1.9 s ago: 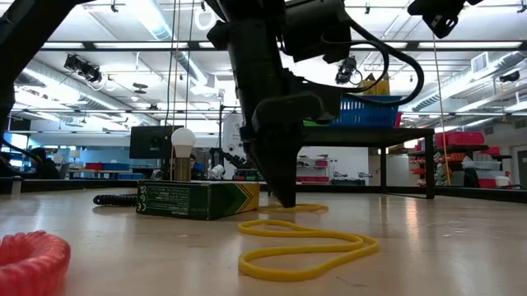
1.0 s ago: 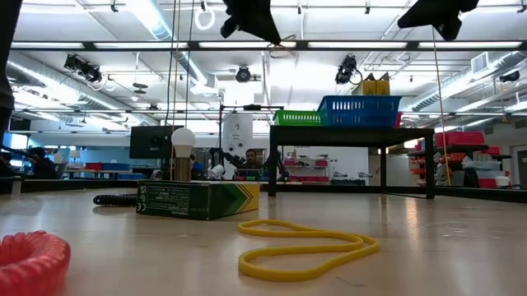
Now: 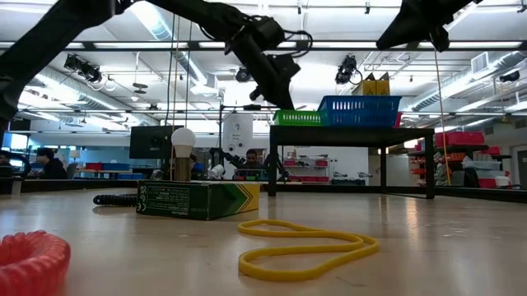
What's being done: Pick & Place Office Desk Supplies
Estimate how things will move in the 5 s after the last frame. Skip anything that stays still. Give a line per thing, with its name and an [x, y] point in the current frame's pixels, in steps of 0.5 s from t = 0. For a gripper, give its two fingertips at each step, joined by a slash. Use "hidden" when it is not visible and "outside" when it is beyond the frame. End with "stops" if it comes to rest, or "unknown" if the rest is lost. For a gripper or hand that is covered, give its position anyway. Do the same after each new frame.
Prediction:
robot's left gripper: [292, 108]/[293, 108] [289, 106]/[295, 105] [286, 98]/[295, 94] [297, 79]/[298, 78] [323, 57]/[323, 57] [351, 87]/[351, 87] [306, 65]/[307, 64] [250, 75]/[250, 74] [229, 89]/[229, 88] [230, 95]/[230, 94] [230, 98]/[231, 98]
robot's right gripper: [377, 47]/[377, 47] [377, 47]/[377, 47] [377, 47]/[377, 47] [377, 47]/[377, 47] [377, 47]/[377, 47] [378, 47]/[378, 48] [376, 60]/[376, 61] [381, 76]/[383, 84] [463, 70]/[464, 77] outside outside

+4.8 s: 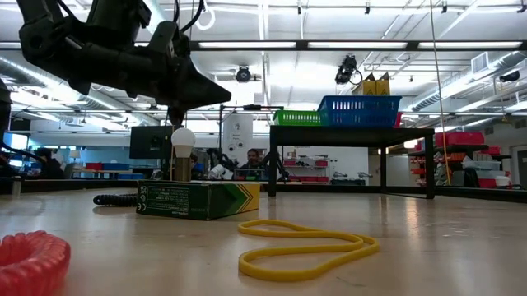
orange rubber band: hidden hidden hidden hidden [497, 76] [292, 91] [262, 86] [241, 83] [250, 78] [267, 75] hidden
robot's left gripper: [231, 97]/[231, 97] [229, 103]/[229, 103] [227, 106]/[227, 106] [226, 110]/[226, 110] [225, 108]/[225, 105] [243, 94]/[244, 70] [252, 102]/[258, 81] [253, 84]/[254, 83] [247, 87]/[248, 86] [265, 64]/[265, 64] [295, 89]/[295, 89]
robot's right gripper: outside outside outside outside [509, 77]/[509, 77] [306, 83]/[306, 83] [275, 79]/[275, 79] [262, 70]/[263, 71] [279, 60]/[288, 67] [344, 35]/[344, 35] [380, 37]/[380, 37]

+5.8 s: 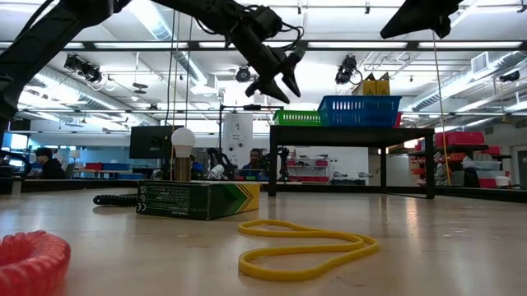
red-orange elastic band: hidden hidden hidden hidden hidden hidden hidden hidden hidden [472, 32] [316, 2]
robot's left gripper: [290, 100]/[301, 93] [303, 65]/[303, 65] [316, 65]/[316, 65] [281, 59]/[281, 58] [251, 73]/[251, 73] [252, 65]/[252, 65] [253, 61]/[253, 60] [253, 62]/[253, 61] [253, 65]/[253, 64] [253, 66]/[253, 66] [252, 70]/[252, 69]
robot's right gripper: [381, 36]/[381, 36] [381, 36]/[381, 37] [381, 36]/[381, 37] [378, 33]/[379, 34] [369, 27]/[369, 28] [440, 21]/[435, 38] outside outside outside [470, 44]/[470, 44] [313, 9]/[313, 9]

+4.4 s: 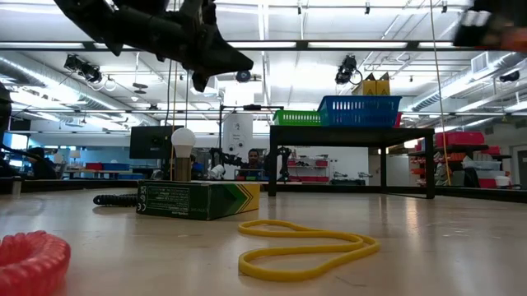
red-orange elastic band: [511, 39] [316, 2] hidden hidden hidden hidden hidden hidden hidden hidden hidden
black spiral hair tie: [120, 200] [120, 200] [120, 200] [120, 200] [120, 200] [120, 200] [119, 200] [115, 199] [111, 199] [131, 189] [185, 164]
robot's left gripper: [253, 65]/[253, 65] [252, 70]/[252, 69] [249, 76]/[250, 75] [245, 84]/[246, 84] [248, 78]/[248, 78] [230, 101]/[230, 100] [137, 121]/[140, 117] [155, 182]/[158, 182] [142, 193]/[141, 194] [136, 199]/[127, 200] [131, 201]/[130, 201]
robot's right gripper: outside [321, 4]/[321, 4] [322, 74]/[322, 74] [310, 107]/[314, 108] [314, 69]/[321, 74] [346, 38]/[346, 39] [367, 17]/[367, 18] [364, 15]/[364, 15] stops

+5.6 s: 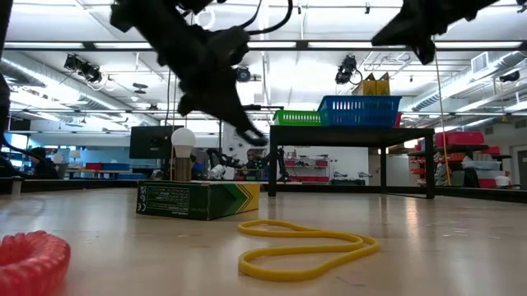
black spiral hair tie: [251, 135] [327, 114] [360, 100] [363, 97] [361, 99] [363, 65] [375, 33] [371, 75] hidden hidden hidden
robot's left gripper: [246, 131]/[246, 130] [317, 107]/[318, 106] [351, 100]/[352, 98] [353, 96]/[354, 94] [352, 94]/[354, 91] [316, 75]/[323, 63] [292, 84]/[292, 84] [291, 86]/[291, 85] [290, 88]/[290, 87] [288, 91]/[289, 90] [264, 82]/[264, 82]
robot's right gripper: [371, 40]/[371, 41] [383, 83]/[384, 85] [376, 106]/[381, 122] [367, 86]/[370, 104] [367, 97]/[367, 99] [366, 70]/[366, 72] [378, 18]/[379, 20] [368, 70]/[369, 71] [356, 114]/[358, 115] [357, 94]/[368, 102] [391, 46]/[391, 47]

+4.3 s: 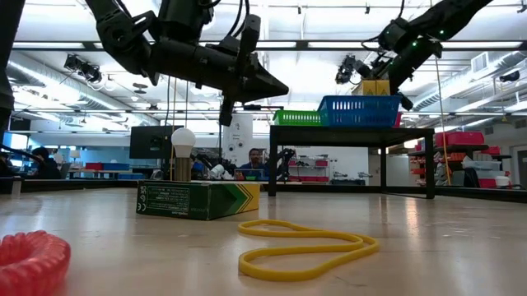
dark pink cord: hidden hidden hidden hidden hidden hidden hidden [45, 74] [177, 84] [243, 80] [285, 71]
robot's left gripper: [287, 90]/[288, 90] [281, 80]/[282, 80] [211, 85]/[211, 85] outside outside outside outside outside [208, 43]/[208, 43] [244, 71]/[244, 71] [289, 59]/[289, 59]
robot's right gripper: [354, 107]/[363, 114] [378, 58]/[380, 61] [401, 44]/[401, 45] [387, 45]/[387, 45] [379, 44]/[379, 45] [379, 43]/[379, 43] [379, 43]/[379, 44] [379, 43]/[379, 44] [379, 45]/[379, 46] [381, 45]/[381, 45] [365, 49]/[365, 53]

